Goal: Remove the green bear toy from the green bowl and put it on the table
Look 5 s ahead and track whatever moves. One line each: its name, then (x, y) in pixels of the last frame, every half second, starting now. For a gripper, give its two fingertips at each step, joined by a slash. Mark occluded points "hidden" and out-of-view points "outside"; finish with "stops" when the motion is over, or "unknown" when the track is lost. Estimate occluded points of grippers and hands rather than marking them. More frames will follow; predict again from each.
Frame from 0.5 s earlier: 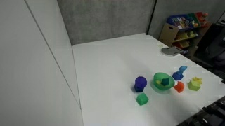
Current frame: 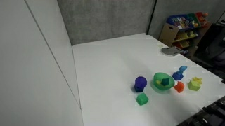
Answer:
dark green bear toy: (165, 82) (165, 82) (165, 82) (165, 82) (165, 82) (165, 82) (165, 82) (165, 82) (165, 82) (165, 80) (164, 76)
gripper: outside/(222, 47) outside/(220, 47) (214, 39)/(205, 44) (197, 47)/(188, 51) (186, 56)/(177, 60) (181, 66)/(172, 70) (177, 74)/(169, 78) (173, 76)/(165, 81) (171, 77)/(163, 82) (169, 80)/(164, 83) (166, 76)/(163, 78)

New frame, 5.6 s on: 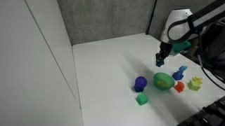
dark green bear toy: (160, 63) (162, 60) (167, 65) (168, 69) (168, 70) (166, 70) stops
gripper: (161, 62)/(159, 64) (164, 60)/(161, 61) (168, 65)/(166, 66) (170, 69)/(168, 70) (171, 69)/(166, 71) (171, 65)/(163, 68) (170, 55)/(161, 58) (175, 45)/(166, 47) (188, 33)/(178, 36) (208, 21)/(196, 24) outside/(214, 13)

